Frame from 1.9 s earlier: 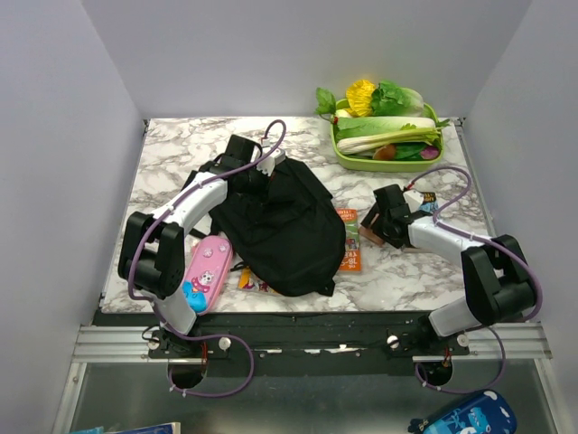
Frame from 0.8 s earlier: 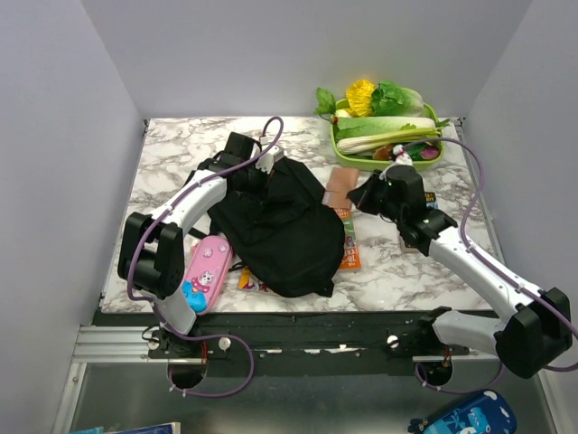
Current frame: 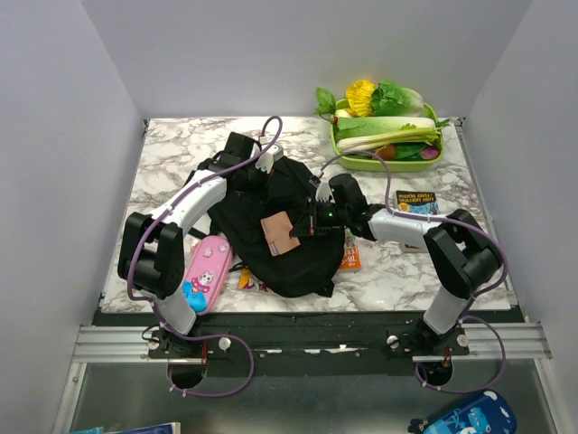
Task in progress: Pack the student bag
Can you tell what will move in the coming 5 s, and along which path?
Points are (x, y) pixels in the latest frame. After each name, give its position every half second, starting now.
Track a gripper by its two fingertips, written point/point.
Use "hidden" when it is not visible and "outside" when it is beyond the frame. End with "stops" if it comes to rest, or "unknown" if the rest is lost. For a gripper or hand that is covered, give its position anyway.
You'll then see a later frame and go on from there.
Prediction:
brown wallet: (280, 233) (281, 222) (282, 217) (281, 212) (281, 212) (278, 211) (274, 210) (272, 211) (271, 212) hidden hidden
robot's left gripper: (268, 201)/(268, 201) (269, 202)/(269, 202) (270, 203)/(270, 203) (271, 205)/(271, 205) (271, 205)/(271, 205) (270, 206)/(270, 206) (270, 206)/(270, 206) (271, 209)/(271, 209) (271, 209)/(271, 209) (270, 208)/(271, 209) (248, 190)/(267, 199)
robot's right gripper: (291, 234)/(291, 234) (292, 222)/(292, 222) (292, 212)/(292, 212) (296, 221)/(304, 221) (302, 227)/(302, 227) (292, 214)/(292, 214) (285, 209)/(285, 209) (280, 210)/(280, 210) (278, 218)/(278, 218) (275, 216)/(279, 215) (273, 223)/(284, 217)

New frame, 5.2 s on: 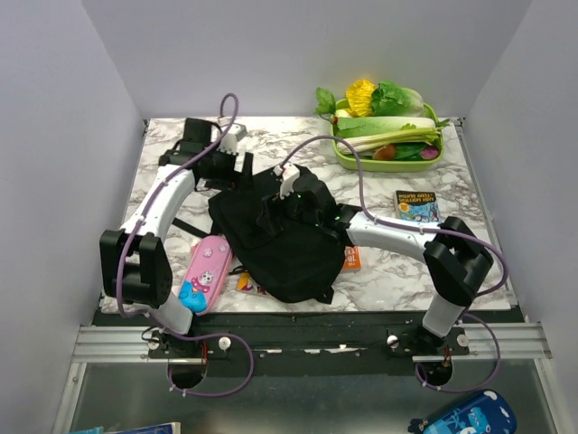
robot's left gripper: (231, 180)/(255, 188) (203, 202)/(226, 206) (204, 207)/(225, 211) (215, 206)/(233, 215) (244, 220)/(253, 236) (249, 221)/(256, 233) (251, 226)/(255, 234) (252, 230)/(252, 230) (249, 230)/(249, 230) (248, 227)/(248, 227) (249, 212)/(249, 212)
robot's right gripper: (259, 220)/(276, 208) (244, 228)/(258, 215) (244, 222)/(252, 215) (249, 215)/(249, 215) (250, 212)/(250, 212) (252, 212)/(252, 212) (254, 211)/(254, 211) (261, 208)/(261, 208) (289, 192)/(289, 192) (301, 186)/(306, 185) (300, 184)/(317, 179)

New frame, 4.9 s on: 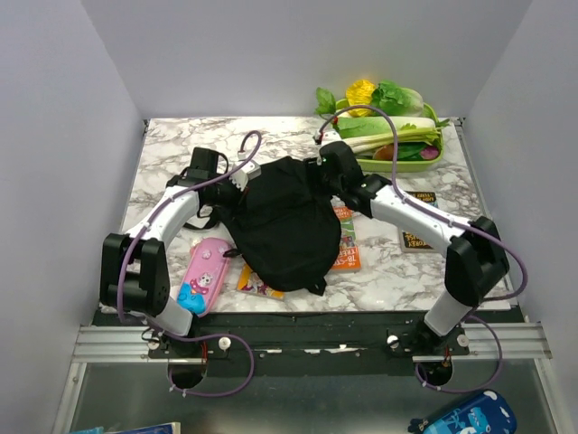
black backpack: (281, 222) (280, 221) (279, 222) (278, 222) (278, 221) (276, 219) (276, 211) (279, 190) stops
robot's left gripper: (249, 213)/(249, 213) (238, 199)/(248, 206) (267, 209)/(275, 219) (273, 203)/(273, 203) (272, 202)/(272, 202) (259, 206)/(263, 209) (248, 203)/(248, 203) (230, 198)/(230, 198) stops
robot's right gripper: (306, 185)/(322, 181) (325, 204)/(339, 202) (331, 218)/(340, 217) (314, 213)/(325, 210) (272, 256)/(279, 240) (274, 290)/(278, 267) (285, 256)/(285, 256) (305, 219)/(305, 219) (285, 230)/(300, 202) (260, 238)/(263, 219) (255, 247)/(257, 227)

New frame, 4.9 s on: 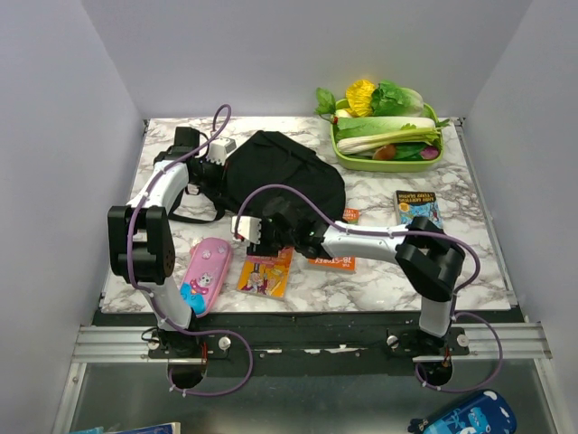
robot's left gripper: (229, 195)/(229, 195) (229, 195)/(229, 195) (229, 197)/(229, 197) (230, 202)/(230, 202) (230, 204)/(230, 204) (228, 206)/(228, 206) (226, 206)/(226, 206) (226, 207)/(226, 207) (225, 207)/(226, 207) (231, 206)/(233, 207) (256, 219)/(258, 222)
robot's right gripper: (256, 246)/(257, 226) (252, 239)/(254, 224) (252, 237)/(254, 219) (257, 234)/(261, 213) (249, 228)/(253, 210) (250, 234)/(253, 215) (250, 241)/(251, 226) (249, 236)/(250, 229) (248, 227)/(248, 227) (257, 213)/(257, 213) (267, 209)/(267, 209)

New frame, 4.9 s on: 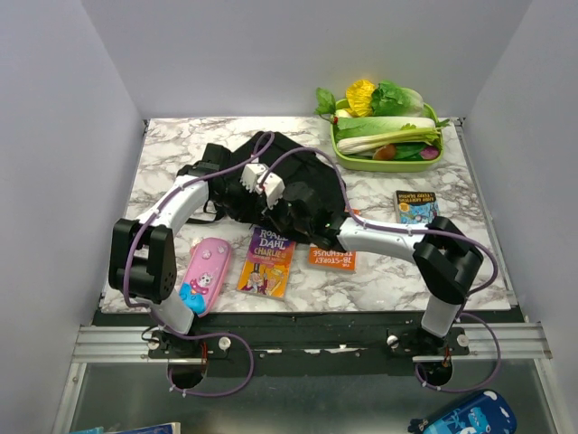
robot's left gripper: (255, 218)/(257, 220) (262, 212)/(265, 218) (274, 212)/(276, 219) (270, 207)/(274, 222) (271, 214)/(271, 214) (248, 211)/(248, 211) (258, 213)/(258, 213) (262, 209)/(262, 209) stops
robot's right gripper: (266, 210)/(266, 210) (277, 209)/(277, 209) (277, 210)/(277, 210) (278, 207)/(278, 207) (285, 202)/(285, 202) (307, 194)/(307, 194) (281, 218)/(292, 201) (268, 240)/(271, 222) (264, 227)/(267, 212) (263, 223)/(267, 208) (257, 220)/(260, 209)

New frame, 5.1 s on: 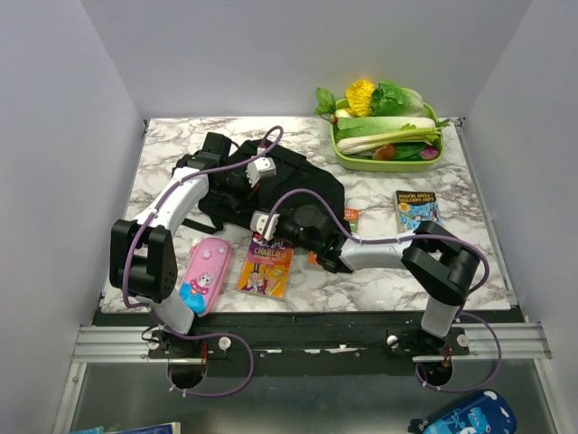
black backpack: (275, 191) (275, 191) (275, 191) (275, 191) (261, 188) (259, 188) (259, 188) (258, 190) (261, 193) (262, 200) (267, 195)
robot's left gripper: (262, 209)/(262, 209) (262, 212)/(262, 212) (262, 215)/(262, 215) (263, 213)/(263, 213) (243, 202)/(243, 202) (236, 196)/(242, 207) (279, 198)/(287, 219) (287, 207)/(291, 216) (287, 218)/(287, 218) (278, 232)/(278, 232) (274, 210)/(274, 210)
robot's right gripper: (257, 217)/(259, 211) (262, 214)/(262, 214) (274, 210)/(274, 210) (288, 196)/(288, 196) (302, 201)/(302, 201) (310, 197)/(310, 197) (296, 207)/(296, 207) (302, 203)/(302, 203) (318, 196)/(318, 196) (324, 178)/(324, 178) (345, 174)/(345, 174)

